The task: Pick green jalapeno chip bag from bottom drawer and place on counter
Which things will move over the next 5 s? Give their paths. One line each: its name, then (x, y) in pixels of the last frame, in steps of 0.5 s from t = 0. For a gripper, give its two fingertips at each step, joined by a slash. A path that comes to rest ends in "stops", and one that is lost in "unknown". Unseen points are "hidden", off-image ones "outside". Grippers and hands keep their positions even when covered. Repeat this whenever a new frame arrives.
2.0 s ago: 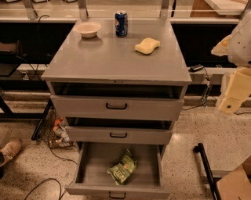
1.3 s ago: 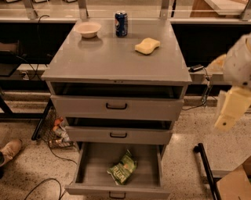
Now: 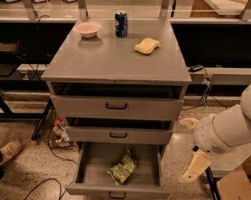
robot gripper with yellow fingers: (181, 180)/(181, 121) (174, 191)/(177, 136) (160, 196)/(169, 148) (157, 192)/(166, 147) (156, 195)/(165, 150) (149, 196)/(159, 157) (144, 190)/(153, 155) (142, 186)/(152, 154) (142, 185)/(151, 152) (141, 180)/(150, 150) (140, 175)/(149, 147)

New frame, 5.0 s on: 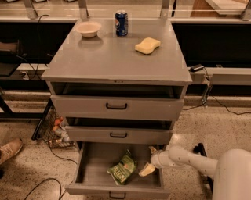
green jalapeno chip bag: (123, 168) (123, 168) (123, 168) (123, 168) (123, 170) (122, 171) (121, 173) (123, 175) (129, 173) (135, 171) (136, 166)
robot gripper with yellow fingers: (140, 175)/(149, 147) (137, 175)/(147, 149) (132, 176)/(142, 151) (128, 177)/(137, 152) (126, 175)/(134, 155) (127, 173)/(131, 160) (126, 174)/(131, 164) (130, 176)/(134, 167) (138, 175)/(143, 167) (145, 174)/(150, 166) (146, 170)/(151, 161)

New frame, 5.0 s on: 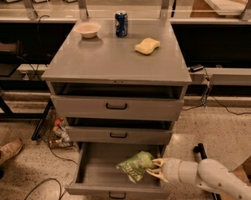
green jalapeno chip bag: (136, 166) (136, 148) (135, 142) (137, 110) (135, 82) (130, 61) (125, 48) (122, 47) (119, 46) (128, 40) (136, 41)
robot gripper with yellow fingers: (146, 170)/(151, 161) (147, 152)/(153, 142) (147, 146)/(153, 136) (149, 115)/(157, 104) (147, 84)/(156, 73) (142, 63)/(150, 48) (137, 50)/(146, 40) (133, 49)/(142, 39) (129, 48)/(138, 39) (129, 62)/(144, 30) (135, 69)/(150, 28)

